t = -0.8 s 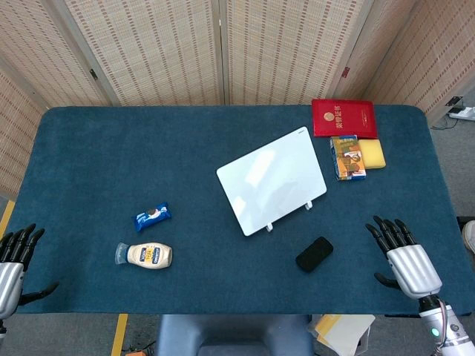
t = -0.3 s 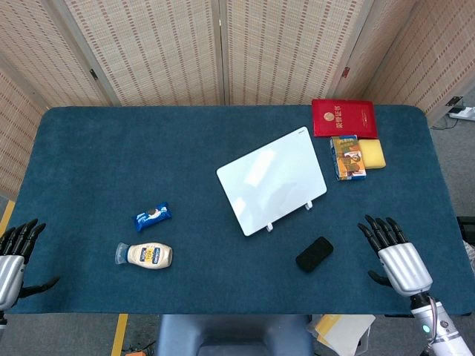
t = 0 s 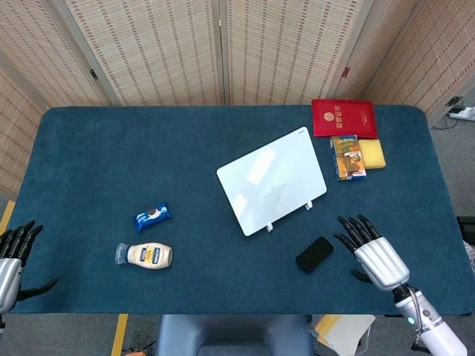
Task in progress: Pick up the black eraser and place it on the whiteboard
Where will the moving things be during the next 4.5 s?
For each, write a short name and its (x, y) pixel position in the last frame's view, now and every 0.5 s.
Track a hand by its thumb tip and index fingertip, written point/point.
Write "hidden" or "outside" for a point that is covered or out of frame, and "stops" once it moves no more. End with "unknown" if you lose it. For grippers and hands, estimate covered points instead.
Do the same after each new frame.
black eraser: (314, 254) (314, 254) (314, 254) (313, 252) (306, 228) (291, 197) (282, 183) stops
left robot hand: (57, 280)/(42, 226) (53, 278)/(36, 227) (48, 278)/(31, 228) (46, 279)/(28, 228) (50, 280)/(32, 229) (53, 282)/(37, 231) (55, 283)/(39, 231) (54, 283)/(38, 231) (55, 282)/(39, 230) (57, 281)/(42, 229)
right robot hand: (352, 271)/(334, 234) (333, 266)/(315, 240) (322, 261)/(308, 240) (317, 256)/(305, 236) (309, 231)/(302, 211) (295, 202)/(290, 181) (287, 191)/(280, 163) (295, 197)/(285, 159) (338, 234)/(331, 188) (376, 266)/(371, 217)

